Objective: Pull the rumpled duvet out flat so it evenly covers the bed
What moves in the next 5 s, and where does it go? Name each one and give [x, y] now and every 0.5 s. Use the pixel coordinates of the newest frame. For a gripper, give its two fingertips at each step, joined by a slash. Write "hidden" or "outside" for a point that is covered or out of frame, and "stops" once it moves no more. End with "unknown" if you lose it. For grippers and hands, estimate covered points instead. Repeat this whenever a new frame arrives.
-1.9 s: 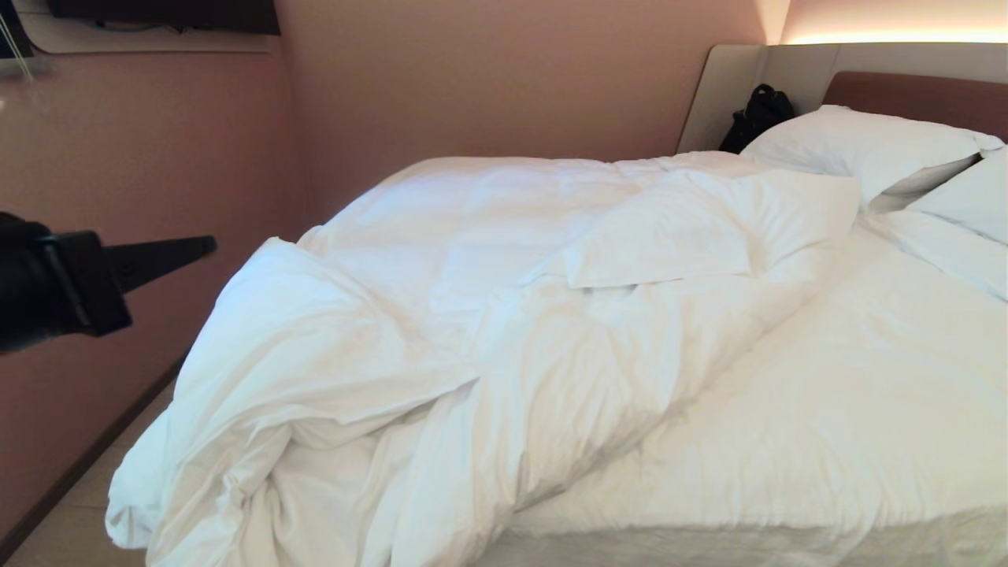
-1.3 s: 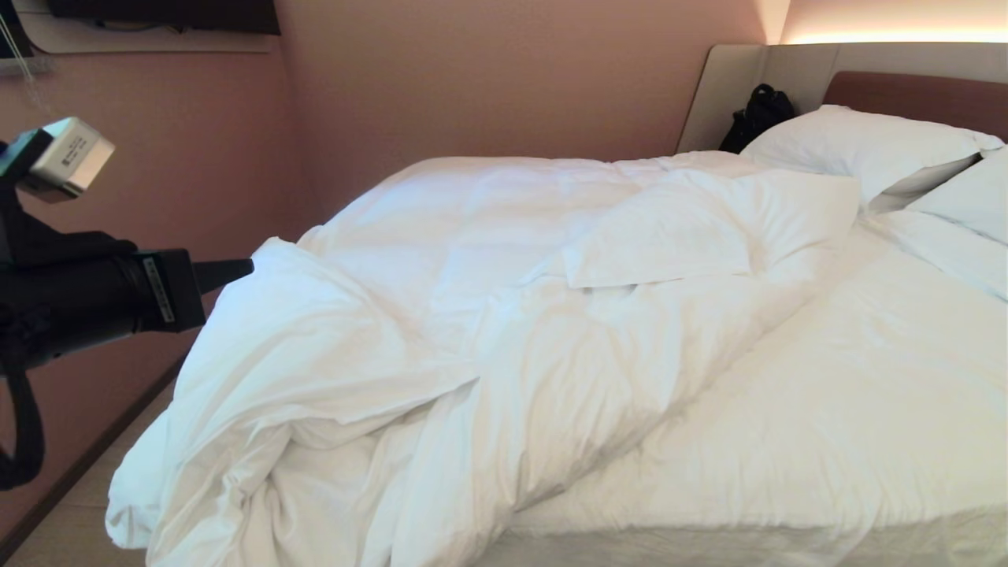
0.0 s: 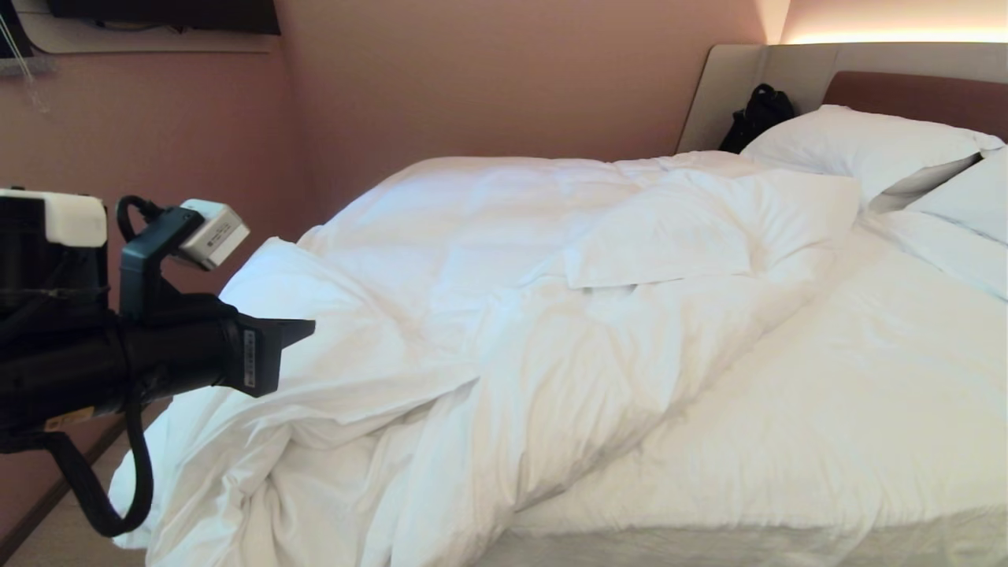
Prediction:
robot's left gripper: [314, 322]/[316, 323] [311, 343]/[313, 344] [314, 362]/[317, 363] [356, 367]/[358, 369] [373, 376]/[385, 389] [390, 350]/[427, 396] [398, 366]/[438, 425] [394, 351]/[438, 407] [382, 346]/[428, 400] [380, 344]/[426, 394] [381, 345]/[425, 392]

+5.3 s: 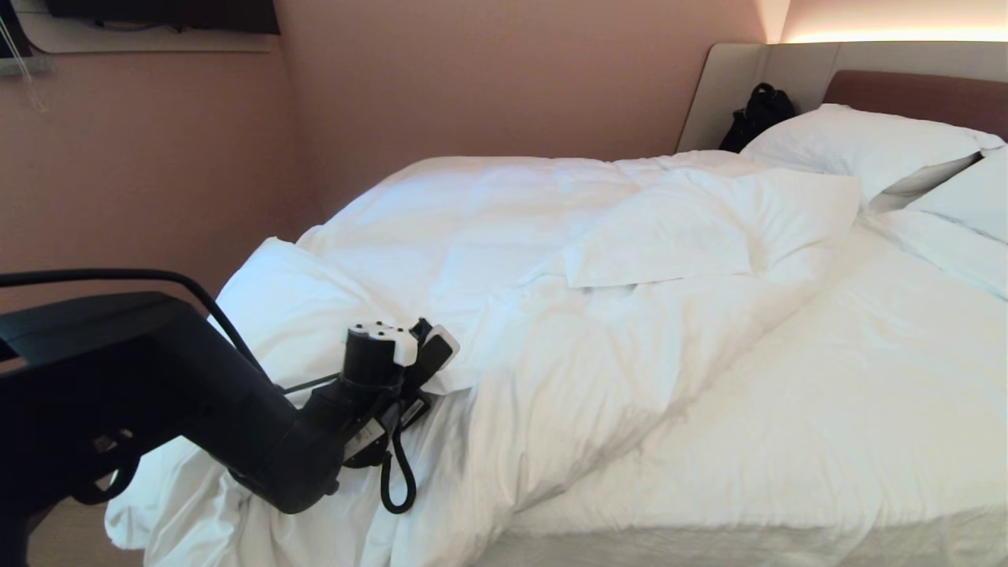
white duvet: [469, 340] [468, 340] [464, 339] [450, 337] [432, 333] [418, 337] [406, 343] [405, 346] [414, 355] [460, 346] [460, 346]
robot's left gripper: [389, 348]/[417, 376] [390, 342]/[393, 345] [328, 294]/[332, 296] [192, 240]/[197, 242] [107, 224]/[114, 226] [41, 229]/[49, 230] outside outside outside outside outside

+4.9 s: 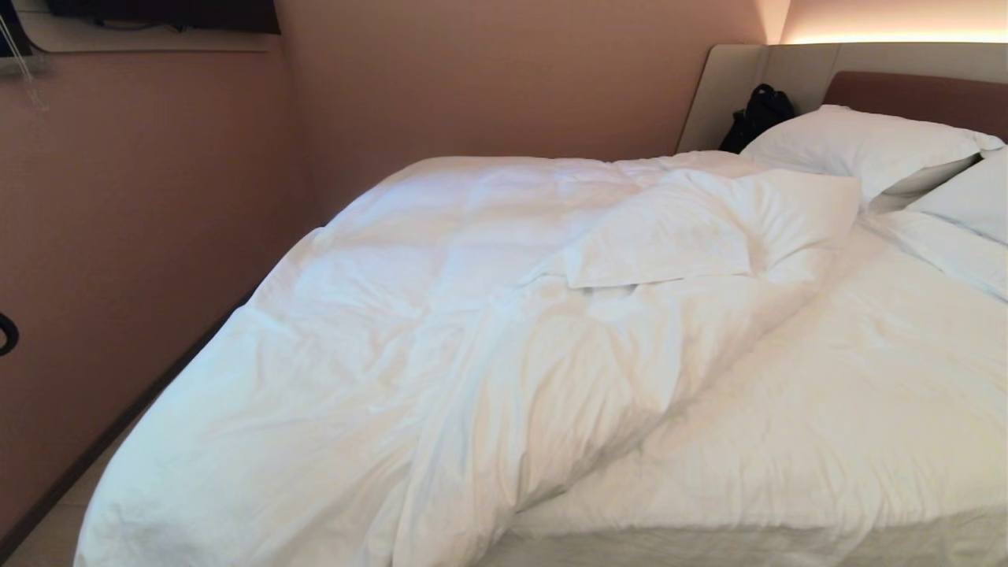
robot's left gripper: outside outside/[21, 234] outside/[4, 198] [60, 164]/[62, 163] [111, 164]/[113, 163] [148, 163]/[150, 162] [87, 168]/[90, 169] outside outside stops

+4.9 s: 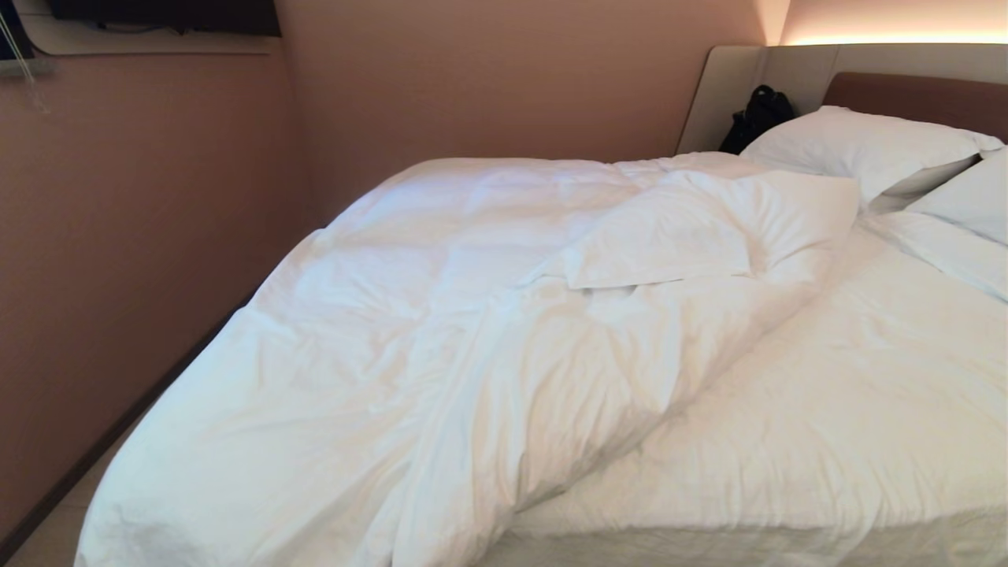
white duvet: [460, 346] [460, 346] [460, 346] [460, 346] [460, 346] [460, 346] [460, 346] [459, 344] [453, 335] [448, 335] [442, 334]

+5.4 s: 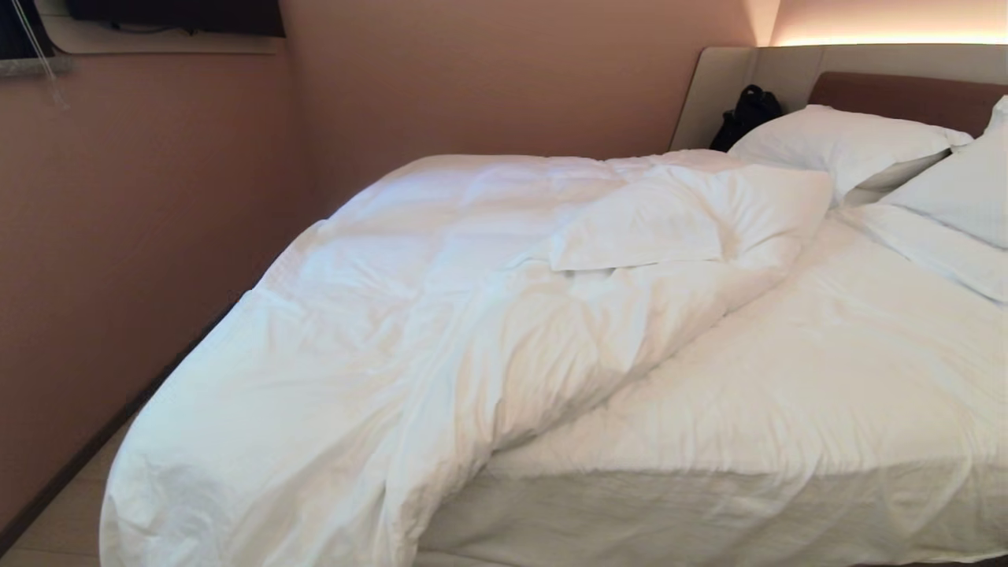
white duvet: [438, 334] [385, 331] [329, 328] [297, 320] [281, 311] stops
robot's left gripper: outside outside outside outside outside outside outside outside outside [152, 269]/[155, 269] [262, 267]/[265, 267]

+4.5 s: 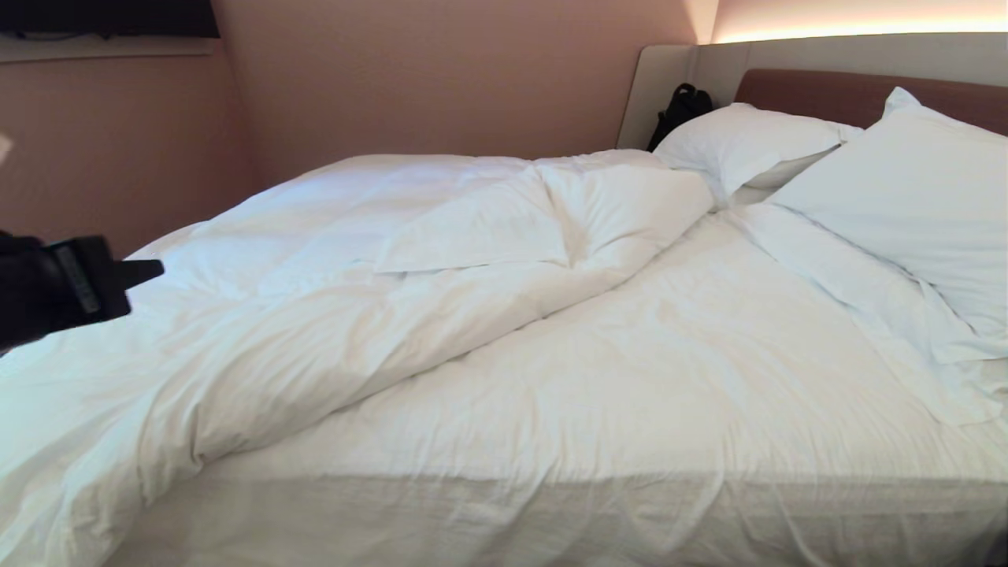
robot's left gripper: [165, 266]/[168, 265] [265, 268]/[267, 268] [285, 287]/[287, 287] [283, 293]/[300, 294] [265, 292]/[313, 293] [248, 300]/[305, 295] [264, 315]/[320, 305] [274, 329]/[330, 316] [291, 337]/[340, 326] [313, 331]/[318, 330] [339, 322]/[342, 322]

